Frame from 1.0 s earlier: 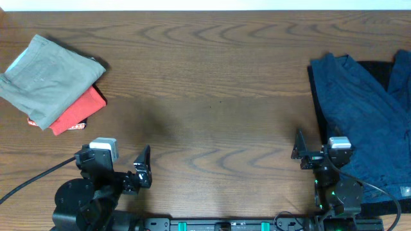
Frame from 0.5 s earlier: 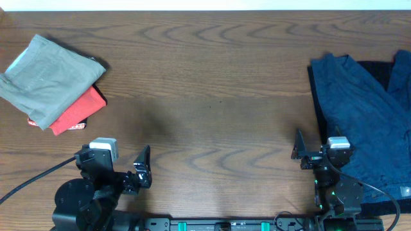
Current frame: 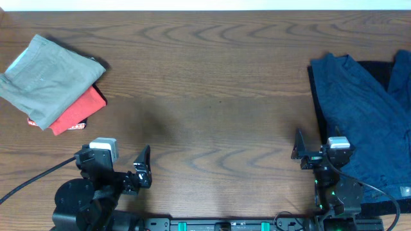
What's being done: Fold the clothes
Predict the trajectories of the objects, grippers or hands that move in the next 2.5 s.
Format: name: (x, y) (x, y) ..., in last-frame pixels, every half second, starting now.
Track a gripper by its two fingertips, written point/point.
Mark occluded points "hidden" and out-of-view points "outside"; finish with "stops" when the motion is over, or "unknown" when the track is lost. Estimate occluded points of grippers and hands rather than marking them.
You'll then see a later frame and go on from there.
robot's left gripper: (111, 143)/(148, 147) (109, 144)/(147, 147) (115, 139)/(148, 139) (118, 129)/(150, 130) stops

